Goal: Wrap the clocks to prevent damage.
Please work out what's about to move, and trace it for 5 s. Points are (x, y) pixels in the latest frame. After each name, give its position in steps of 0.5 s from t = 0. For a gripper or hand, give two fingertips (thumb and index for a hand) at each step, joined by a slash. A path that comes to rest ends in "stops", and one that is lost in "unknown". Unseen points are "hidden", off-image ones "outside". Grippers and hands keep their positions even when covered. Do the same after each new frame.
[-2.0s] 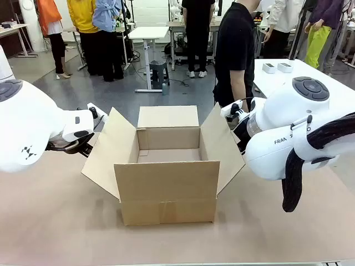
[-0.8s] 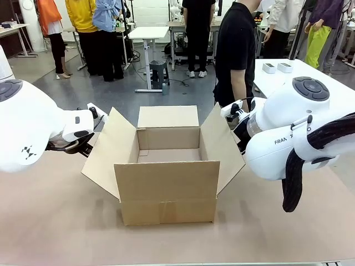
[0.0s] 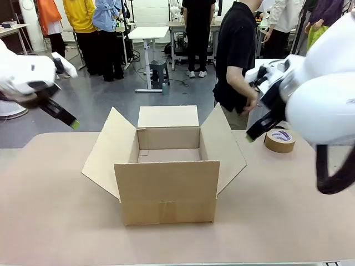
small white digital clock: hidden hidden (269, 68) (269, 68) (269, 68) (269, 68) (288, 76) (299, 82) stops
small white digital clock: hidden hidden (285, 68) (297, 71) (309, 75) (310, 84) stops
hand on the left: (250, 106)/(244, 110) outside outside outside (312, 73)/(318, 74) (316, 80)/(322, 82) (294, 82)/(298, 84) (294, 83)/(298, 85) (308, 85)/(312, 88) (329, 89)/(334, 92) (351, 93)/(354, 96)
robot's left gripper: (74, 125)/(56, 112) (41, 99)/(21, 84) (44, 103)/(24, 87) (52, 97)/(48, 84) (34, 88)/(45, 80) (8, 91)/(27, 84) (2, 89)/(19, 82) (6, 91)/(23, 85) (12, 92)/(23, 88) (12, 92)/(22, 88) (17, 91)/(18, 90)
robot's right gripper: (271, 125)/(250, 138) (297, 106)/(269, 122) (291, 112)/(265, 127) (314, 92)/(300, 103) (333, 86)/(352, 97) (344, 96)/outside (345, 89)/outside (345, 91)/outside (343, 97)/(350, 104) (346, 99)/(348, 101) (348, 100)/(348, 100)

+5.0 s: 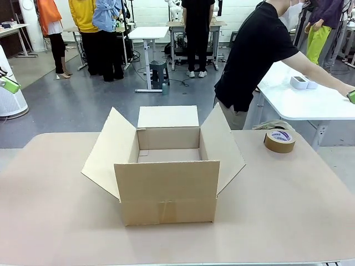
clear bubble wrap: (308, 88) (308, 81) (308, 75) (302, 79) (301, 85) (301, 85) (301, 85) (302, 84) (306, 82) (308, 84) (307, 86)
hand on the left: (351, 93)/(354, 96) (342, 84)/(347, 87) (333, 75)/(339, 78) (325, 79)/(329, 80) (322, 94)/(327, 96) (315, 89)/(319, 93) (289, 93)/(292, 97) (285, 85)/(287, 90) (306, 72)/(310, 75) (326, 78)/(330, 81) (328, 84)/(332, 87)
robot's left gripper: (17, 91)/(18, 90) (17, 91)/(17, 90) (21, 85)/(21, 85) (61, 82)/(61, 82) (97, 108)/(97, 108) (97, 107)/(97, 107) (108, 115)/(108, 115) (115, 129)/(115, 129) (117, 138)/(117, 138) (113, 144)/(113, 144) (114, 150)/(114, 150)
robot's right gripper: (348, 100)/(348, 100) (348, 101)/(348, 101) (328, 91)/(328, 91) (231, 91)/(231, 91) (229, 93)/(228, 93) (228, 91)/(228, 91) (223, 115)/(222, 115) (218, 121)/(218, 121) (226, 127)/(226, 127) (233, 137)/(233, 137) (233, 141)/(233, 141)

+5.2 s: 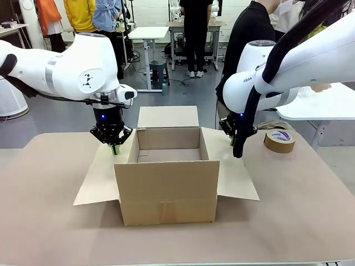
hand on the left: (326, 83)/(331, 86) outside outside (305, 86)/(302, 91) (305, 93)/(308, 99) outside outside outside outside outside outside

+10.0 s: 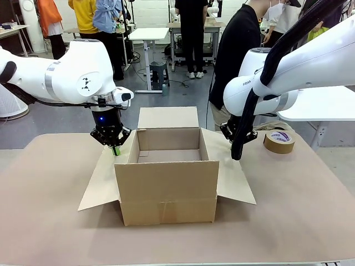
clear bubble wrap: hidden hidden hidden hidden hidden hidden hidden hidden hidden (190, 88) (176, 118)
hand on the left: outside outside outside outside outside outside outside outside (214, 77)/(209, 84) (182, 77)/(170, 86) (169, 105)/(153, 116)
hand on the right: outside outside outside outside outside outside outside outside outside (197, 75)/(210, 83) (186, 102)/(202, 115)

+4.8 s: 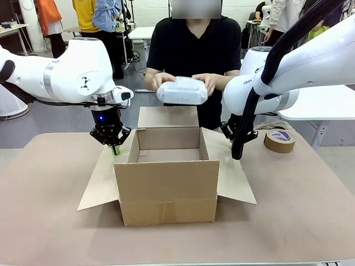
clear bubble wrap: (182, 91) (170, 146) (171, 155) stops
hand on the left: (175, 79)/(160, 88) (162, 129)/(146, 142) (158, 119)/(150, 136) outside outside outside outside outside (157, 99)/(153, 104) (159, 120)/(149, 129) (160, 140)/(146, 154)
hand on the right: (192, 77)/(206, 87) (180, 125)/(197, 141) (184, 113)/(197, 128) (204, 127)/(207, 132) outside outside (199, 121)/(201, 127) (184, 124)/(190, 131) (169, 127)/(179, 136) (169, 127)/(179, 138) (169, 128)/(178, 139)
robot's left gripper: (117, 154)/(117, 154) (117, 154)/(117, 154) (117, 154)/(117, 154) (117, 154)/(117, 154) (117, 149)/(116, 149) (91, 125)/(91, 125) (68, 124)/(68, 124) (67, 128)/(67, 128) (45, 137)/(45, 137) (37, 124)/(37, 124) (34, 127)/(34, 127)
robot's right gripper: (233, 148)/(233, 148) (233, 148)/(233, 148) (233, 148)/(233, 148) (233, 148)/(233, 148) (233, 140)/(233, 140) (261, 112)/(261, 112) (289, 116)/(289, 116) (292, 116)/(292, 116) (285, 128)/(285, 128) (290, 127)/(290, 127) (290, 130)/(290, 130)

